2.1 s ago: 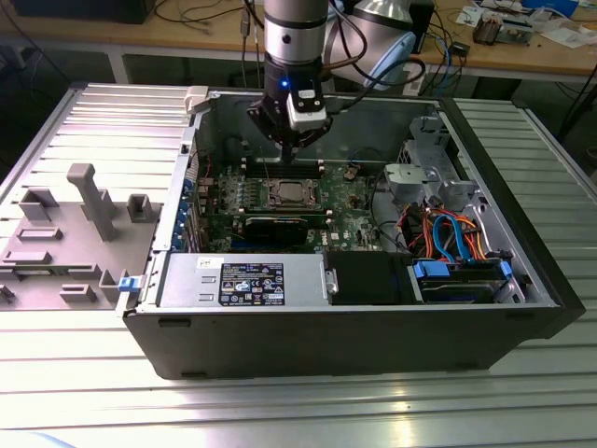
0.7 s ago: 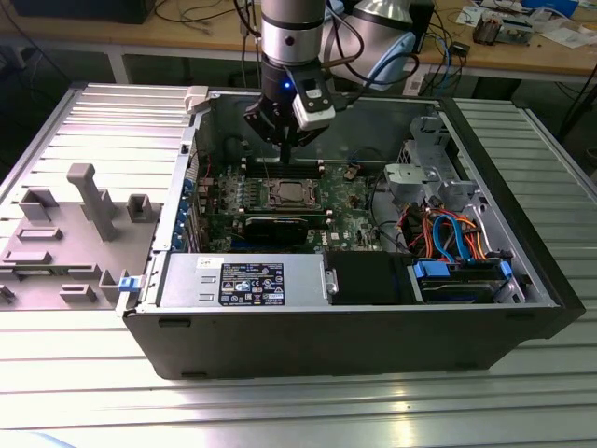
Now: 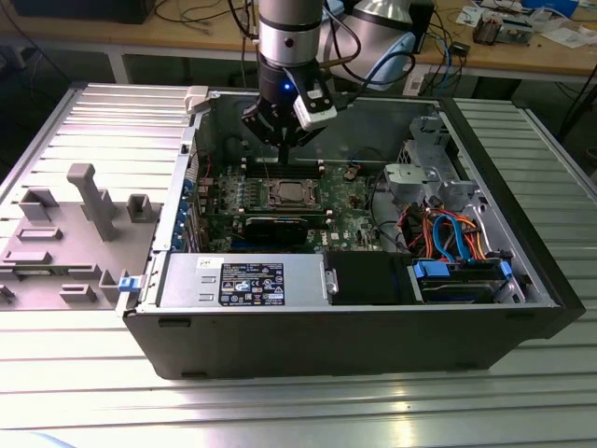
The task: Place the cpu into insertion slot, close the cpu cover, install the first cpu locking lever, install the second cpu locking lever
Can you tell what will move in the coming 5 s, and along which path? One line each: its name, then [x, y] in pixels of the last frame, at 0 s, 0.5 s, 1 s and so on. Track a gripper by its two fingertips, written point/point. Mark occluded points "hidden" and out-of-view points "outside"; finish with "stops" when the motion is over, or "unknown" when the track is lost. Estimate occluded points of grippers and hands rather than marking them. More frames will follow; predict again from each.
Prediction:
gripper: [283, 164]/[283, 164] [282, 165]/[281, 165] [283, 165]/[283, 165] [280, 165]/[280, 165] [272, 165]/[272, 165] [262, 165]/[261, 165] [257, 165]/[256, 165] [256, 163]/[255, 163] [255, 161]/[254, 161] [254, 157]/[254, 157] [255, 156]/[255, 156]

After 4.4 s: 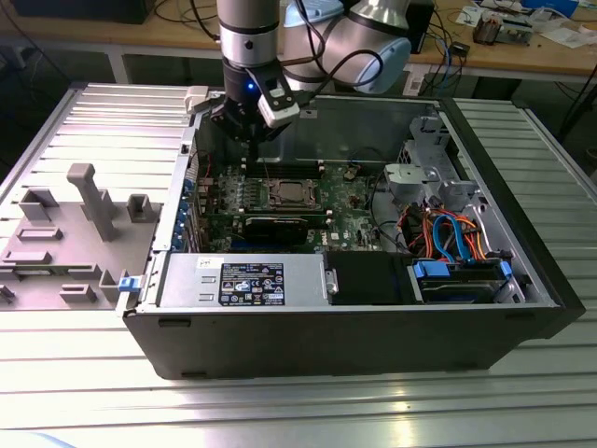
gripper: [254, 158]/[254, 158] [255, 156]/[255, 156] [257, 156]/[256, 156] [258, 156]/[258, 156] [259, 156]/[259, 156] [260, 156]/[260, 156] [262, 156]/[262, 156] stops

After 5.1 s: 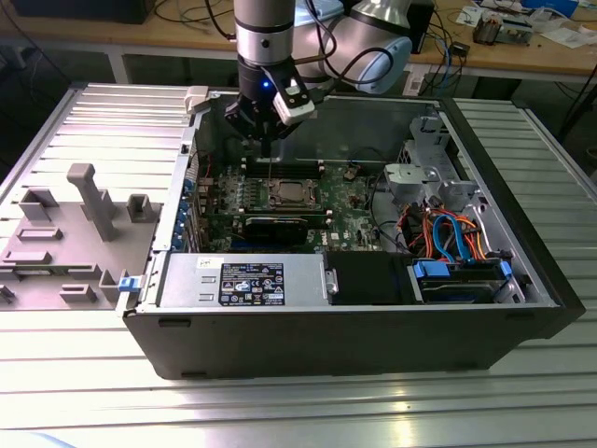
thin metal CPU locking lever: [271, 162] [272, 162] [278, 163] [284, 169] stops

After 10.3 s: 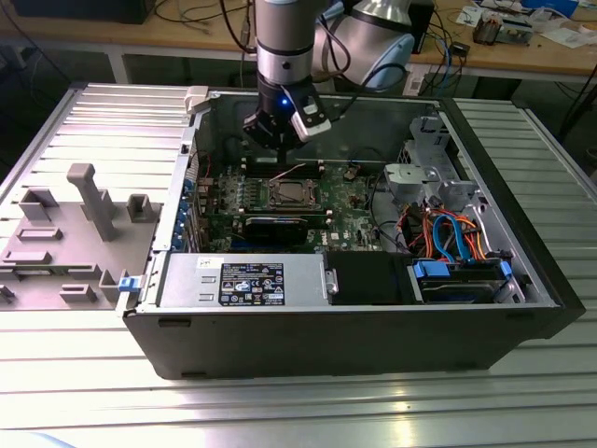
gripper: [282, 164]/[282, 164] [285, 165]/[285, 165] [287, 166]/[287, 166] [289, 167]/[289, 167] [290, 167]/[290, 167] [291, 168]/[290, 168] [292, 168]/[291, 168] [293, 168]/[293, 168] [295, 169]/[294, 169] stops

